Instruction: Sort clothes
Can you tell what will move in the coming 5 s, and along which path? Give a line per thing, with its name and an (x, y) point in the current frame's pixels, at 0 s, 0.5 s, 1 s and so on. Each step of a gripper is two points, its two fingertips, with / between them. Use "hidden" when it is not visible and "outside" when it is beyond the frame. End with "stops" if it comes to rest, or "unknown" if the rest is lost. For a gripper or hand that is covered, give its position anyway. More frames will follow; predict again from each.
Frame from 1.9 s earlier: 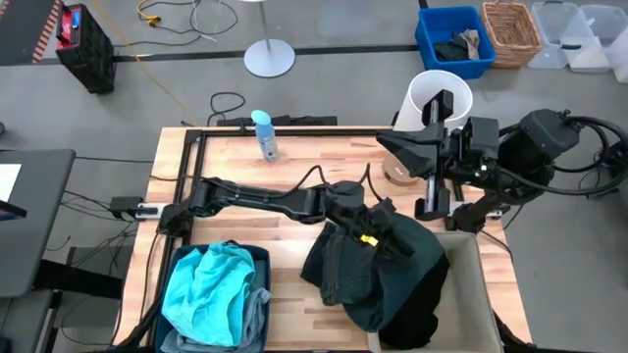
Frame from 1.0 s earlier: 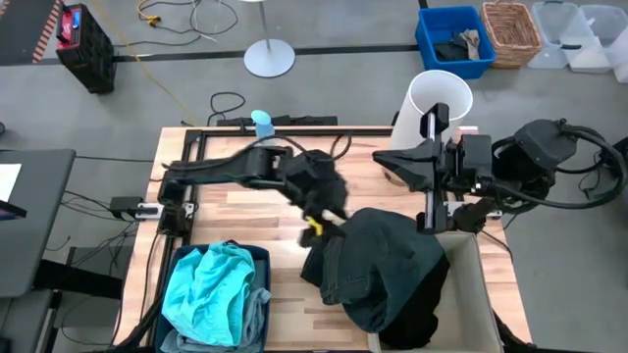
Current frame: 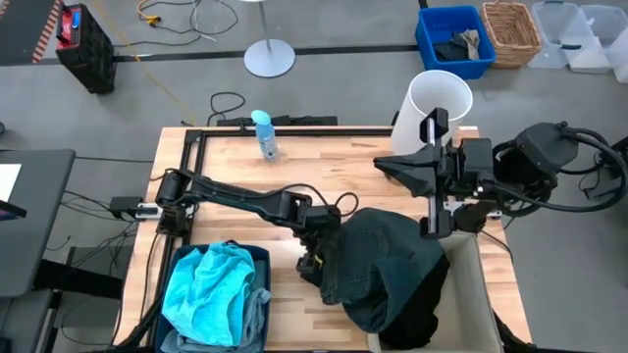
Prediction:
dark denim jeans: (373, 267) (382, 273) (385, 278) (384, 278) (382, 278) (381, 278) (381, 278) (381, 278) (382, 278) (383, 275) (384, 272)
robot's left gripper: (330, 249)/(325, 264) (359, 256)/(355, 271) (389, 251)/(382, 269) (378, 236)/(374, 255) (355, 233)/(351, 249) (313, 236)/(310, 251) (320, 238)/(321, 252) (324, 241)/(327, 250) (330, 243)/(330, 243) (337, 216)/(337, 216) (350, 217)/(350, 217)
robot's right gripper: (375, 162)/(375, 162) (375, 162)/(375, 162) (375, 163)/(375, 163) (371, 170)/(371, 170) (373, 209)/(373, 204) (371, 211)/(371, 203) (369, 209)/(370, 202) (368, 209)/(368, 201) (368, 209)/(369, 201) (369, 209)/(369, 201) (364, 219)/(364, 211)

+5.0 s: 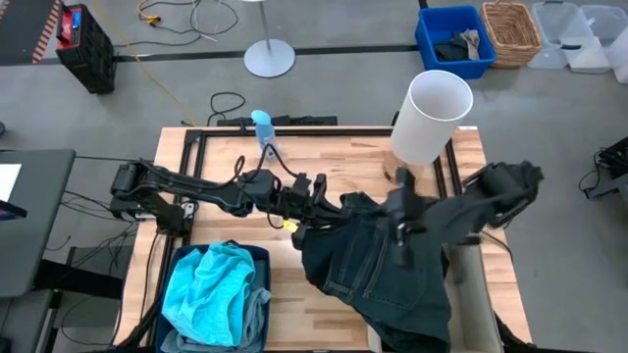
dark denim jeans: (384, 272) (384, 272) (384, 273) (386, 274) (392, 276) (409, 283) (421, 288) (418, 286) (412, 284) (412, 285) (417, 288)
robot's left gripper: (350, 218)/(350, 218) (349, 220)/(349, 220) (348, 222)/(348, 222) (348, 221)/(348, 222) (346, 212)/(341, 222) (347, 214)/(341, 229) (347, 215)/(341, 230) (347, 217)/(341, 231) stops
robot's right gripper: (363, 222)/(364, 213) (344, 226)/(352, 202) (338, 227)/(345, 204) (347, 220)/(348, 218) (368, 227)/(368, 226) (416, 283)/(416, 281) (481, 308)/(482, 305) (486, 317)/(495, 301) (447, 314)/(447, 310) (388, 285)/(388, 285) (420, 287)/(420, 287)

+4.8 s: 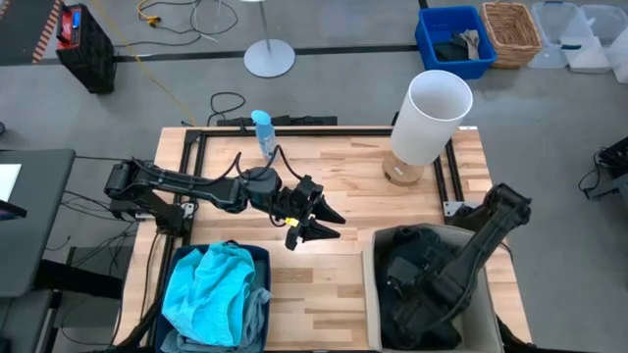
robot's left gripper: (346, 222)/(341, 235) (345, 224)/(340, 237) (345, 226)/(338, 239) (345, 226)/(338, 239) (345, 225)/(339, 238) (344, 222)/(338, 236) (317, 181)/(313, 196) (273, 162)/(273, 162) (282, 180)/(282, 180) (276, 187)/(276, 187) (255, 189)/(255, 189)
robot's right gripper: (408, 279)/(408, 279) (417, 297)/(417, 297) (414, 307)/(414, 307) (417, 321)/(417, 321) (397, 262)/(397, 262) (393, 276)/(393, 276) (382, 263)/(382, 263) (325, 220)/(325, 220) (316, 208)/(316, 208) (343, 201)/(343, 201) (365, 205)/(365, 205)

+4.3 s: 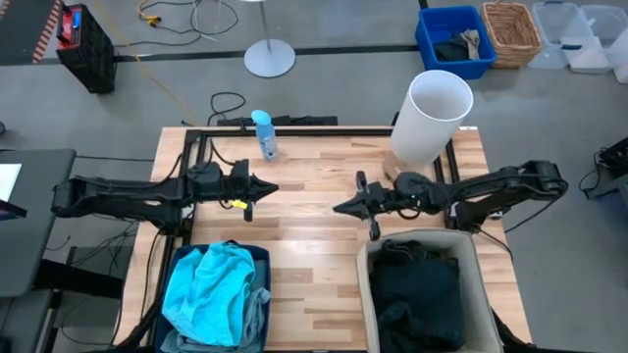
robot's left gripper: (280, 186)/(280, 186) (264, 188)/(264, 188) (248, 191)/(248, 191) (244, 192)/(244, 192) (244, 188)/(244, 188) stops
robot's right gripper: (331, 208)/(331, 208) (354, 205)/(354, 205) (376, 203)/(376, 203) (387, 200)/(387, 200) stops

